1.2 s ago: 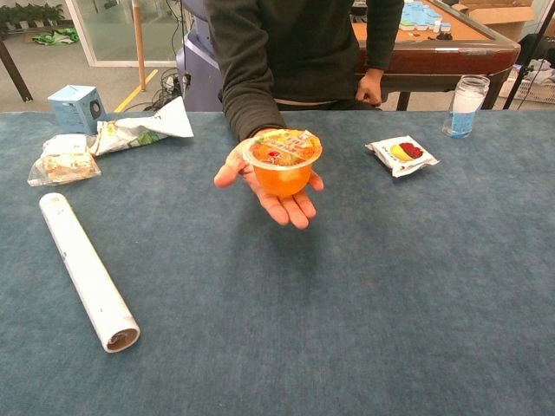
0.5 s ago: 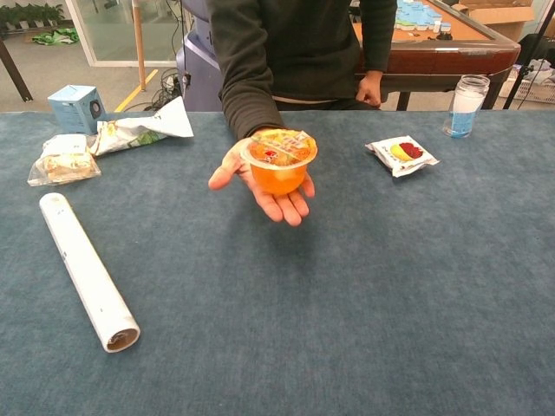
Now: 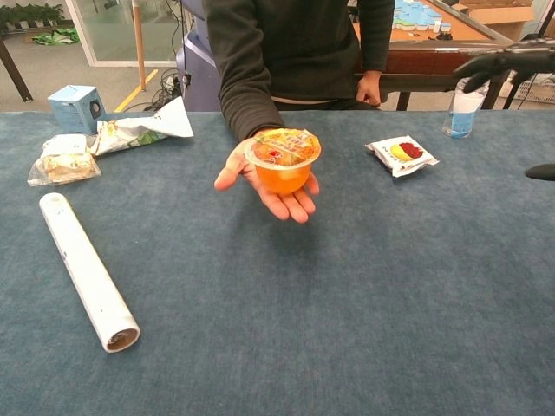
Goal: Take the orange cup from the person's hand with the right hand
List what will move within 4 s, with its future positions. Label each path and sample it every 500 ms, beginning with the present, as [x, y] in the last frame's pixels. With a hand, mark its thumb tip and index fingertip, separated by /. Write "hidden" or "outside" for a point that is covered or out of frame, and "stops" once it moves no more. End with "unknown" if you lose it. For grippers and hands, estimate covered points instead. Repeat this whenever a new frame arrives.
orange jelly cup: [283, 159] [291, 159] [287, 159] [284, 159] [293, 143] [352, 153] [421, 171] [399, 211] [421, 214]
robot hand: [526, 173]/[454, 75] [391, 175]/[322, 96] [317, 182]/[254, 115] [287, 190]/[237, 142] [290, 167]/[254, 134] [346, 176]/[313, 146] [415, 195]/[382, 166] [401, 232]/[349, 179] [460, 171]/[409, 103]
human hand on the left: [218, 187]/[284, 218] [225, 187]/[292, 217] [222, 190]/[288, 217] [220, 197]/[284, 217] [223, 191]/[288, 206] [224, 189]/[290, 204] [225, 189]/[290, 205] [226, 189]/[290, 205] [221, 191]/[279, 209]

